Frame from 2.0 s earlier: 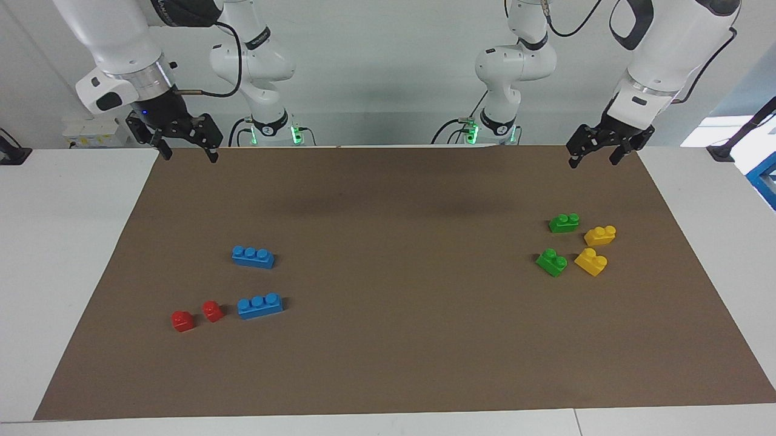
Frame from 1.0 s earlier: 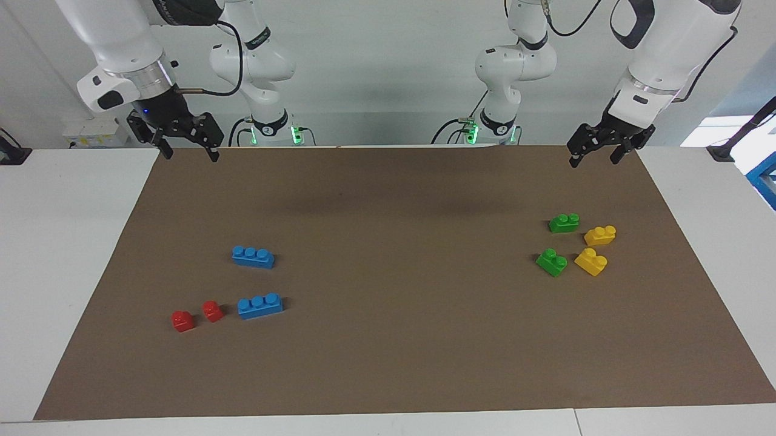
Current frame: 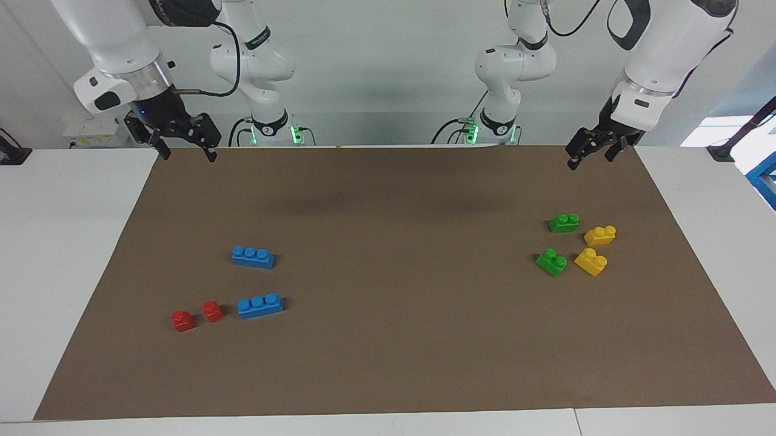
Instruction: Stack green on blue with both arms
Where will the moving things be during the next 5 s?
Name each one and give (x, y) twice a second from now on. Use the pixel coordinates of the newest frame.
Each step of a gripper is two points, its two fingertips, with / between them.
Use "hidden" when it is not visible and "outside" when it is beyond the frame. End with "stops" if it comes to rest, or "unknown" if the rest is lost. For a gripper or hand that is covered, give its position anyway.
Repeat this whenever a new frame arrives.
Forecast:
green brick: (552, 262) (552, 262) (552, 262) (552, 262) (552, 262) (552, 262) (552, 262) (552, 262) (551, 262) (542, 257) (513, 244)
robot's left gripper: (574, 166)/(608, 158) (569, 186)/(595, 171) (557, 219)/(574, 199) (550, 253)/(561, 229) (547, 266)/(557, 242) (550, 273)/(561, 249) (554, 276)/(562, 254) (555, 275)/(559, 266) (556, 276)/(559, 268) (551, 269)/(554, 260) (508, 249)/(509, 238)
robot's right gripper: (168, 156)/(211, 158) (160, 156)/(202, 159) (158, 156)/(200, 159) (165, 157)/(202, 168) (180, 177)/(207, 195) (206, 204)/(219, 230) (230, 248)/(236, 280) (237, 267)/(240, 301) (234, 285)/(234, 319) (240, 290)/(241, 324) (243, 287)/(246, 320)

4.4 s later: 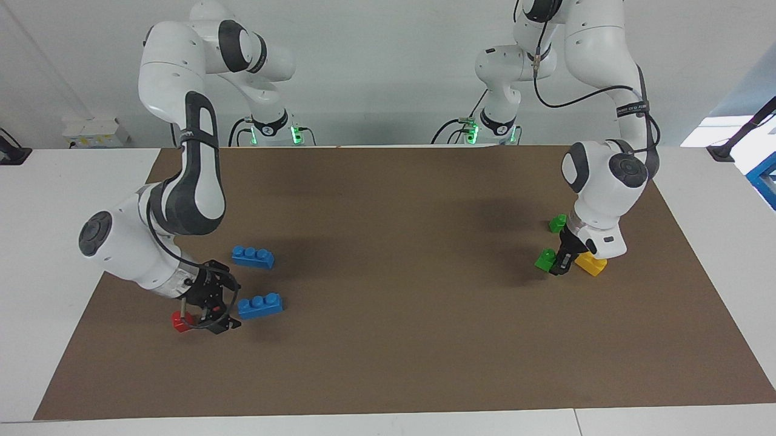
green brick: (549, 260) (520, 247) (492, 234) (465, 222) (461, 221) (461, 220) (462, 221) (463, 220) (458, 218) (434, 220) (408, 235)
long blue brick: (259, 305) (259, 305) (259, 305) (259, 305) (261, 305) (269, 293) (327, 266) (368, 257) (380, 259) stops
robot's left gripper: (555, 274)/(558, 265) (519, 254)/(521, 243) (488, 238)/(486, 226) (475, 233)/(472, 222) (470, 231)/(468, 220) (470, 231)/(468, 220) (471, 232)/(468, 220) (474, 230)/(471, 219) (472, 230)/(469, 219) (440, 229)/(438, 218) (418, 245)/(417, 235)
robot's right gripper: (237, 290)/(238, 325) (244, 288)/(246, 320) (243, 291)/(245, 323) (246, 296)/(248, 326) (250, 302)/(253, 320) (257, 298)/(259, 309) (317, 264)/(317, 277) (359, 261)/(360, 272) (366, 260)/(367, 270) (374, 262)/(374, 272) (373, 263)/(373, 274)

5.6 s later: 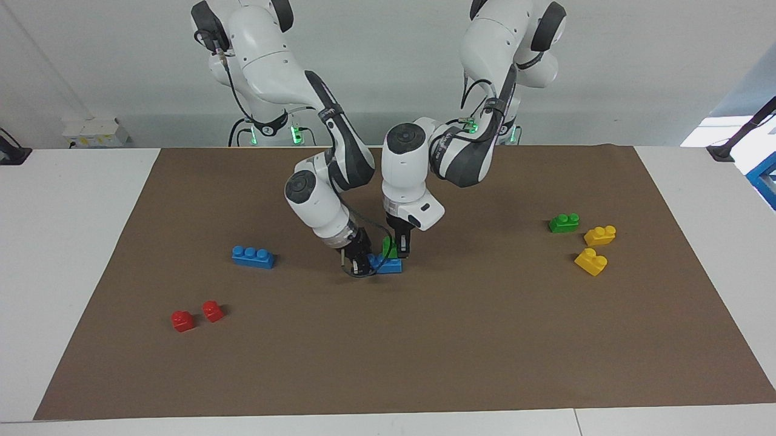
robot's left gripper: (401, 258)/(401, 247) (396, 256)/(396, 246) (396, 257)/(396, 247) (394, 261)/(394, 252) (395, 264)/(394, 254) (397, 270)/(396, 249) (415, 271)/(412, 244) (477, 276)/(472, 247) (518, 276)/(525, 247) (567, 240)/(593, 222) (574, 197)/(609, 187)
robot's right gripper: (373, 263)/(373, 274) (373, 263)/(373, 274) (373, 263)/(373, 274) (373, 263)/(373, 274) (373, 264)/(373, 274) (373, 264)/(373, 274) (373, 264)/(373, 274) (371, 256)/(370, 280) (364, 254)/(363, 283) (299, 250)/(305, 278) (229, 232)/(255, 246)

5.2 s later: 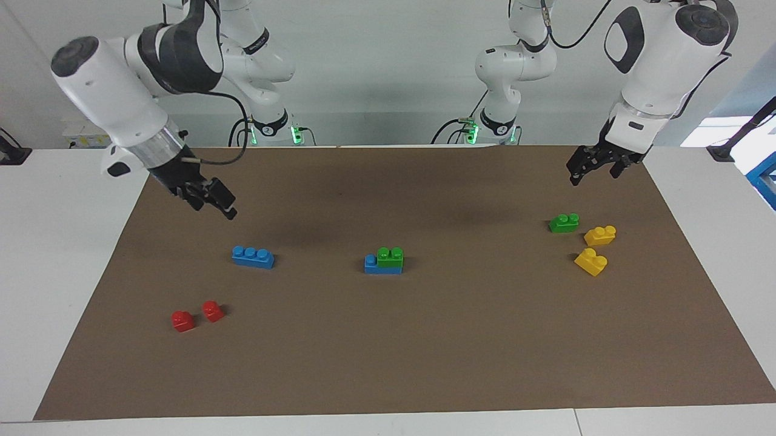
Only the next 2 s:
robot's left gripper: (576, 182)/(613, 175) (578, 172)/(615, 165) (579, 174)/(616, 167) (575, 165)/(611, 160) (576, 165)/(611, 160)
robot's right gripper: (203, 209)/(233, 217) (184, 159)/(225, 159) (175, 157)/(218, 156) (168, 160)/(212, 160) (164, 159)/(209, 160)

